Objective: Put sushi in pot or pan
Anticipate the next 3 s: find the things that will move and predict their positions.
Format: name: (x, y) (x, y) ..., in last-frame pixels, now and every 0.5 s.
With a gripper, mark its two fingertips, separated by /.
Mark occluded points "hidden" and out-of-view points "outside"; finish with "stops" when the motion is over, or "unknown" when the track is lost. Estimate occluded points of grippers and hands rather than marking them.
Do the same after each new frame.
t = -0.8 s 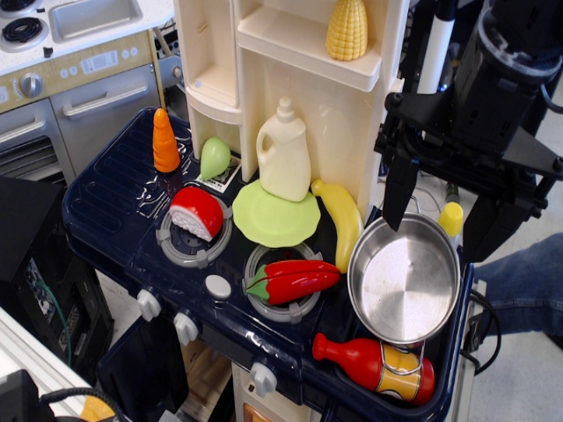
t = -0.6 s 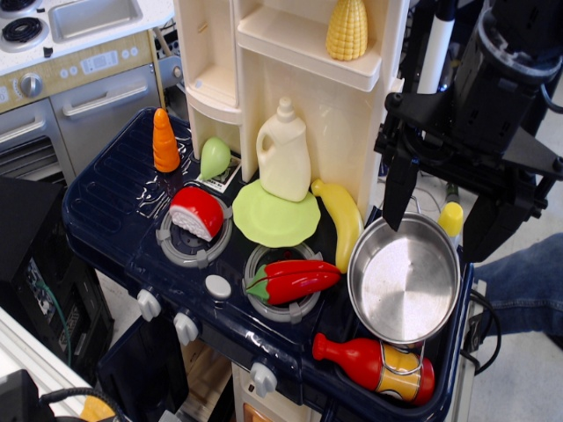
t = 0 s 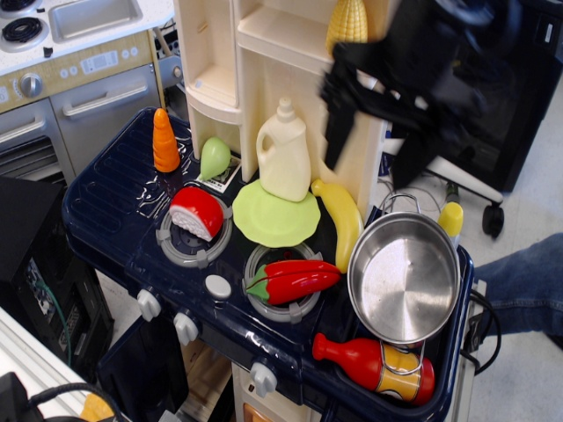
black robot gripper: (331, 168)/(398, 187) (271, 172)/(329, 169) (241, 185)/(291, 170) (200, 193)/(246, 172) (180, 203)/(223, 177) (176, 229)/(215, 196) (179, 237)/(215, 204)

